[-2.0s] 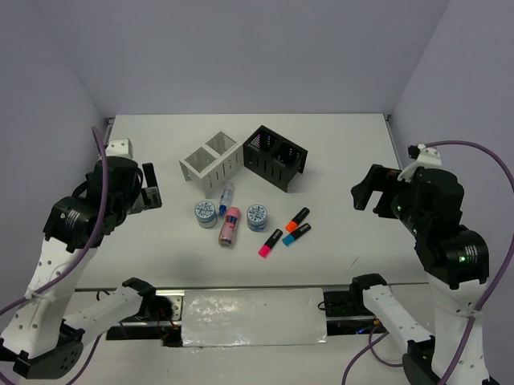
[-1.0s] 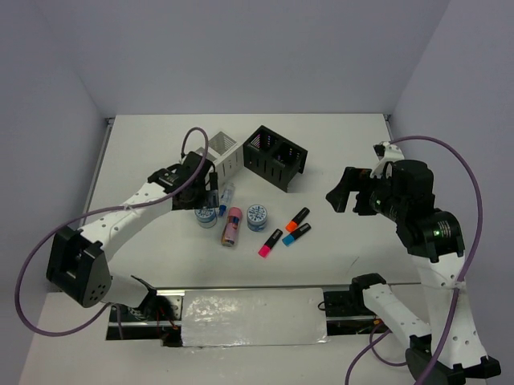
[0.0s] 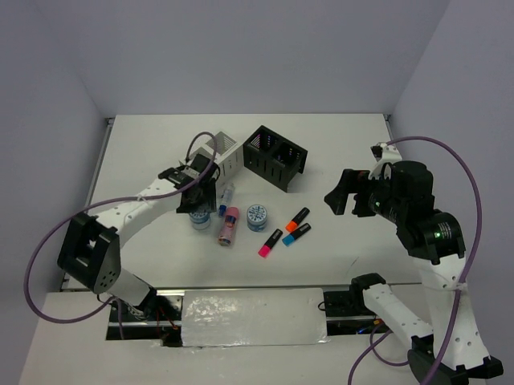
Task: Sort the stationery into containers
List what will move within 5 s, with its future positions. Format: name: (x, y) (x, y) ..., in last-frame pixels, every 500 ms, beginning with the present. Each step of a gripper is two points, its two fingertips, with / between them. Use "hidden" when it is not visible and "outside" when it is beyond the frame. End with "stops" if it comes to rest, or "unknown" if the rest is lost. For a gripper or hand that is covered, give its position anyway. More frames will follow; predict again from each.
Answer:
blue patterned jar: (200, 217) (204, 142) (199, 148) (199, 161) (201, 167) stops
blue patterned jar: (257, 217) (257, 217) (257, 217) (257, 217) (257, 217) (257, 217) (257, 217) (257, 217) (244, 196) (200, 137) (198, 150)
robot's left gripper: (188, 210)/(210, 209) (186, 133)/(210, 129) (187, 142)/(209, 139) (188, 155)/(210, 153) (188, 144)/(217, 141) (247, 199)/(274, 209) (246, 210)/(271, 221) (247, 209)/(268, 218) (251, 197)/(271, 205) (180, 132)/(203, 127) (184, 149)/(205, 145)
robot's right gripper: (325, 195)/(353, 194) (322, 195)/(349, 194) (321, 198)/(348, 197) (319, 197)/(345, 197) (313, 197)/(340, 196) (331, 187)/(361, 193) (331, 195)/(360, 201) (329, 196)/(358, 201) (329, 197)/(358, 202) (325, 195)/(354, 200) (320, 195)/(349, 199)

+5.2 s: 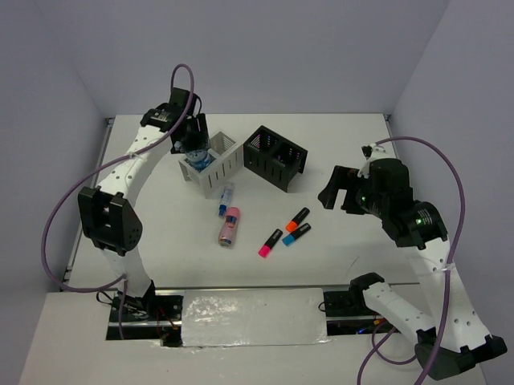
pink-capped tube: (230, 226) (230, 226) (230, 226) (230, 226) (230, 226) (250, 210) (273, 193) (266, 180) (253, 158) (228, 132) (221, 137)
robot's left gripper: (185, 151)/(206, 148) (185, 155)/(207, 151) (188, 149)/(217, 146) (209, 226)/(237, 231) (215, 236)/(237, 241) (240, 222)/(257, 226) (265, 211)/(279, 218) (268, 215)/(280, 223) (204, 189)/(235, 186) (172, 214)/(202, 209) (168, 220)/(197, 215)
robot's right gripper: (319, 194)/(347, 198) (317, 192)/(345, 196) (315, 194)/(343, 198) (312, 199)/(339, 204) (312, 203)/(339, 207) (305, 201)/(328, 208) (272, 183)/(289, 190) (267, 182)/(277, 185) (249, 136)/(261, 136) (217, 111)/(230, 109) (211, 119)/(223, 115)

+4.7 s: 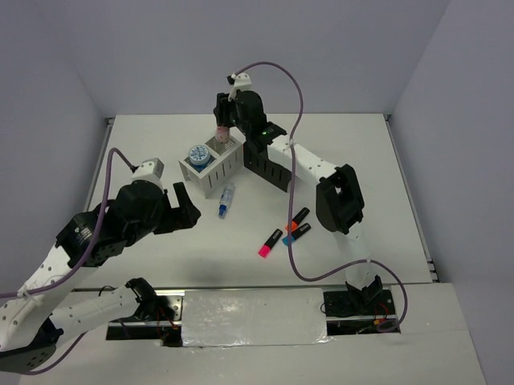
pink-capped tube: (223, 129) (220, 141) (222, 149) stops
pink highlighter: (271, 243) (271, 243) (271, 243) (271, 243) (271, 242) (258, 247) (274, 227) (278, 216) (278, 189) (285, 162) (293, 150)
robot's left gripper: (170, 216)/(200, 211) (169, 222)/(199, 218) (202, 220)/(231, 223) (245, 237)/(267, 249) (256, 244)/(271, 254) (251, 251)/(258, 255) (267, 232)/(274, 236) (270, 231)/(276, 236) (261, 222)/(280, 233) (241, 212)/(268, 222) (224, 219)/(251, 229)
robot's right gripper: (214, 110)/(227, 108) (207, 128)/(226, 122) (239, 97)/(270, 97) (301, 174)/(330, 178) (321, 187)/(351, 192) (309, 196)/(336, 201) (278, 196)/(296, 201) (270, 205)/(282, 208) (271, 200)/(274, 200) (289, 133)/(293, 134) (294, 132)/(297, 133)

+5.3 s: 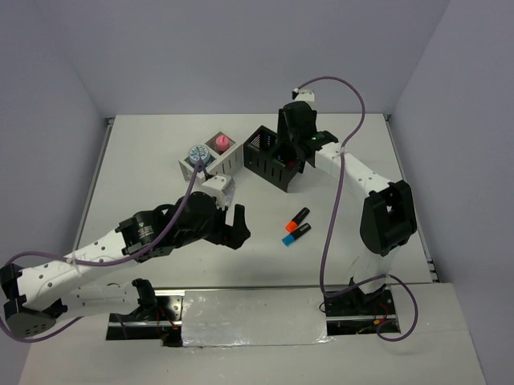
blue highlighter: (296, 234) (296, 234) (296, 234) (296, 234) (297, 240) (300, 228) (303, 203) (304, 204) (304, 207) (305, 194) (306, 153)
robot's left gripper: (223, 223)/(250, 232) (253, 229)/(277, 243) (279, 225)/(297, 240) (278, 233)/(293, 246) (290, 244)/(296, 249) (291, 231)/(298, 237) (291, 213)/(298, 219) (293, 212)/(300, 217) (294, 215)/(301, 221) (277, 205)/(300, 221) (212, 209)/(241, 211)
robot's right gripper: (283, 132)/(302, 133) (301, 125)/(329, 132) (320, 176)/(347, 185) (327, 179)/(356, 187) (332, 175)/(360, 184) (329, 169)/(348, 181) (301, 187)/(316, 193) (300, 194)/(314, 202) (300, 190)/(302, 191) (302, 186)/(305, 187) (308, 123)/(312, 124)

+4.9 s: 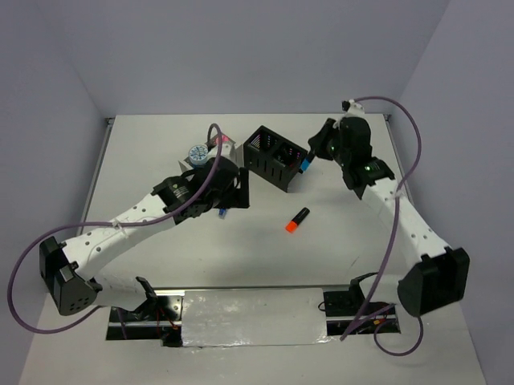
blue highlighter: (309, 158) (298, 140) (288, 160) hidden hidden hidden hidden hidden hidden hidden hidden
orange highlighter: (298, 221) (298, 221) (298, 221) (298, 221) (298, 220) (297, 219) (292, 215) (300, 214) (299, 207) (297, 140) (292, 141)
robot's left gripper: (219, 196)/(249, 197) (210, 208)/(239, 213) (214, 209)/(243, 215) (260, 197)/(285, 206) (278, 212)/(296, 224) (291, 224)/(296, 227) (284, 219)/(290, 222) (294, 217)/(300, 221) (272, 200)/(294, 212) (207, 191)/(236, 193) (188, 202)/(218, 203)
robot's right gripper: (310, 140)/(314, 141) (297, 123)/(301, 124) (280, 126)/(301, 127) (332, 120)/(359, 132) (333, 182)/(359, 192) (332, 189)/(358, 198) (316, 188)/(335, 200) (298, 193)/(308, 198) (299, 189)/(301, 190) (297, 116)/(301, 116) (284, 126)/(293, 126)

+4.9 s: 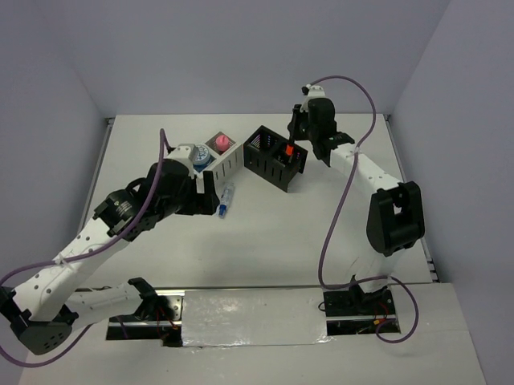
clear bottle with blue cap: (226, 200) (226, 200) (226, 200) (226, 200) (234, 204) (249, 210) (259, 234) (258, 237) (254, 232) (258, 211) (261, 191)
robot's left gripper: (189, 198)/(219, 200) (194, 205)/(223, 207) (215, 205)/(240, 209) (217, 207)/(238, 210) (224, 212)/(231, 213) (244, 211)/(252, 213) (252, 247)/(258, 248) (254, 248)/(259, 249) (251, 236)/(259, 236) (238, 159)/(257, 156) (237, 174)/(244, 189)
robot's right gripper: (289, 126)/(293, 126) (278, 131)/(303, 129) (300, 153)/(326, 151) (310, 187)/(336, 185) (309, 187)/(334, 185) (292, 207)/(309, 188) (265, 236)/(270, 205) (258, 253)/(260, 221) (253, 242)/(255, 228) (249, 236)/(254, 224) (245, 185)/(251, 179)

